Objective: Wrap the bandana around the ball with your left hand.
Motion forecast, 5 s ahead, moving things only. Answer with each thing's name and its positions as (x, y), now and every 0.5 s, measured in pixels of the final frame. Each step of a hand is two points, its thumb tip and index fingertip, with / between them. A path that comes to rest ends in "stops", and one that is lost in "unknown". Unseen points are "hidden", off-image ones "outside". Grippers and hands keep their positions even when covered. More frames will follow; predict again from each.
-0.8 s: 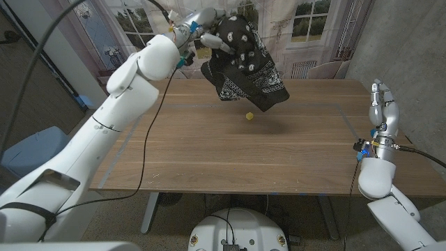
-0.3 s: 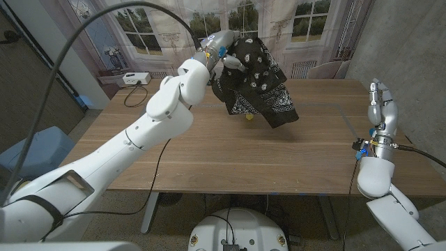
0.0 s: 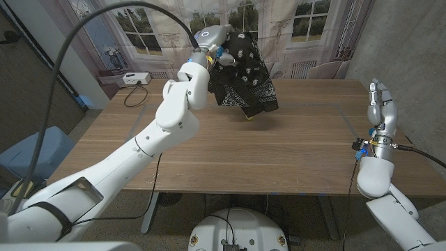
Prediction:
black paisley bandana: (246, 77) (234, 75) (208, 72) (196, 77) (194, 89) (198, 102) (202, 115) (210, 126) (217, 131) (220, 133) (220, 135)
left robot hand: (235, 63)/(239, 38) (223, 57)/(226, 35) (205, 49)/(205, 24) (196, 52)/(196, 28) (197, 63)/(196, 45) (203, 78)/(202, 61) (210, 91)/(209, 75) (220, 103)/(219, 89) (226, 114)/(231, 101) (228, 121)/(234, 107) (227, 124)/(231, 108)
right robot hand: (372, 84)/(374, 79) (371, 83)/(373, 79) (366, 80)/(367, 76) (365, 79)/(365, 75) (366, 77)/(365, 74) (367, 77)/(367, 73) (368, 77)/(368, 73) (370, 77)/(371, 72) (371, 76)/(372, 70) (370, 74)/(372, 68) (367, 72)/(369, 66)

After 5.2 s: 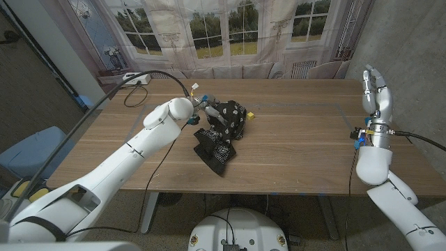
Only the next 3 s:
black paisley bandana: (220, 135) (226, 136) (232, 137) (238, 138) stops
left robot hand: (226, 125)/(230, 109) (227, 121)/(225, 111) (228, 117)/(220, 113) (229, 113)/(215, 115) (226, 100)/(215, 93) (221, 86)/(212, 77) (215, 75)/(210, 68)
right robot hand: (366, 71)/(367, 66) (364, 70)/(366, 64) (363, 69)/(364, 63) (361, 68)/(363, 62) (358, 70)/(357, 64) (350, 72)/(345, 68) (343, 71)/(334, 70)

